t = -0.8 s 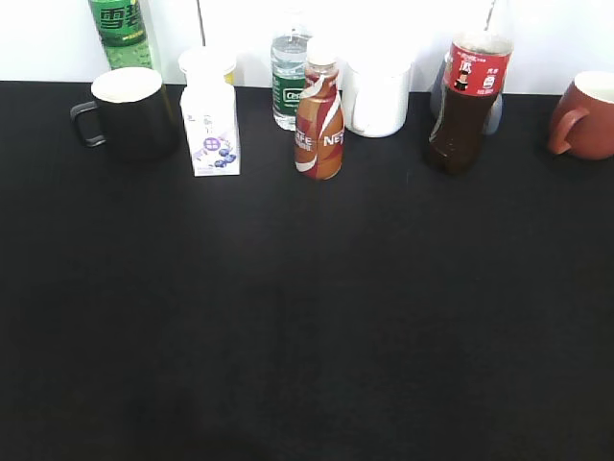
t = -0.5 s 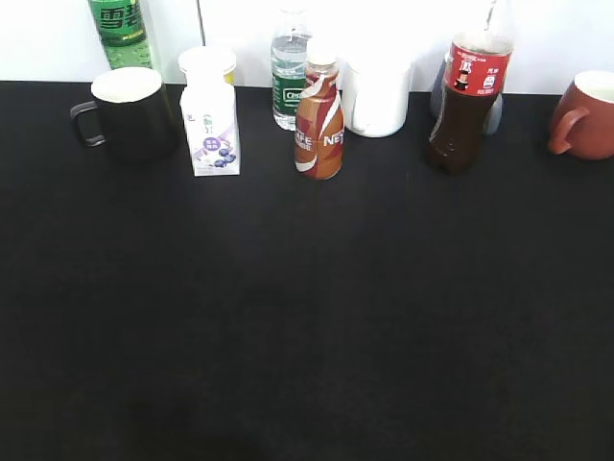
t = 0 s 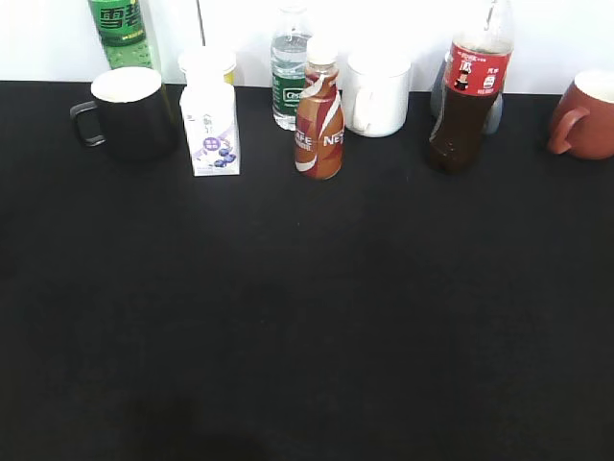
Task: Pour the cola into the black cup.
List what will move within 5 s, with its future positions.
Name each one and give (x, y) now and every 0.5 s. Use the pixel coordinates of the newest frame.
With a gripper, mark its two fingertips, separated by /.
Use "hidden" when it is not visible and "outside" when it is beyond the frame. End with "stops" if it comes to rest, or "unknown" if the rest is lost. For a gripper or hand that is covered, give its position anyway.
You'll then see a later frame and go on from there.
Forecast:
black mug with white interior: (130, 114) (129, 114) (111, 107) (96, 116) (129, 155) (140, 170) (149, 176) (205, 216) (218, 227) (220, 234) (221, 236)
cola bottle with red label: (471, 88) (471, 88) (471, 88) (471, 88) (471, 88) (473, 87) (474, 71) (420, 68) (349, 110) (343, 113) (343, 110)
robot's left gripper: outside (38, 134)/(78, 133) (82, 111)/(86, 111) (18, 78)/(22, 79) (89, 115)/(93, 116) (98, 130)/(102, 132) (100, 133)/(104, 134) (174, 150)/(178, 152) (181, 154)/(185, 156) (187, 166)/(190, 168) (188, 164)/(191, 167)
robot's right gripper: outside outside outside outside outside (445, 118)/(501, 118) (436, 107)/(465, 105) (360, 106)/(389, 84) (367, 124)/(381, 87) (375, 91)/(381, 53) (380, 82)/(385, 45)

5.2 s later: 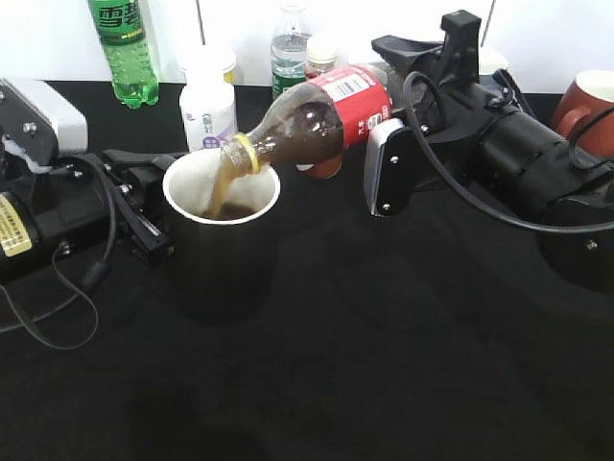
black mug with white interior: (221, 236) (214, 226) (131, 165) (99, 127) (118, 120) (123, 116) stops
cola bottle with red label: (343, 109) (344, 107) (410, 94) (450, 87) (464, 81) (487, 69) (454, 79) stops
robot's left gripper: (188, 164)/(191, 167) (184, 156)/(188, 159) (163, 139)/(167, 141) (18, 110)/(23, 110) (76, 110)/(86, 109) (6, 137)/(32, 135) outside/(17, 121) (38, 213)/(74, 218) outside outside outside
robot's right gripper: (380, 81)/(385, 44) (375, 94)/(384, 57) (358, 93)/(390, 83) (400, 114)/(432, 110) (415, 110)/(448, 107) (486, 80)/(518, 79) (416, 105)/(455, 100) (515, 181)/(576, 170) outside outside outside

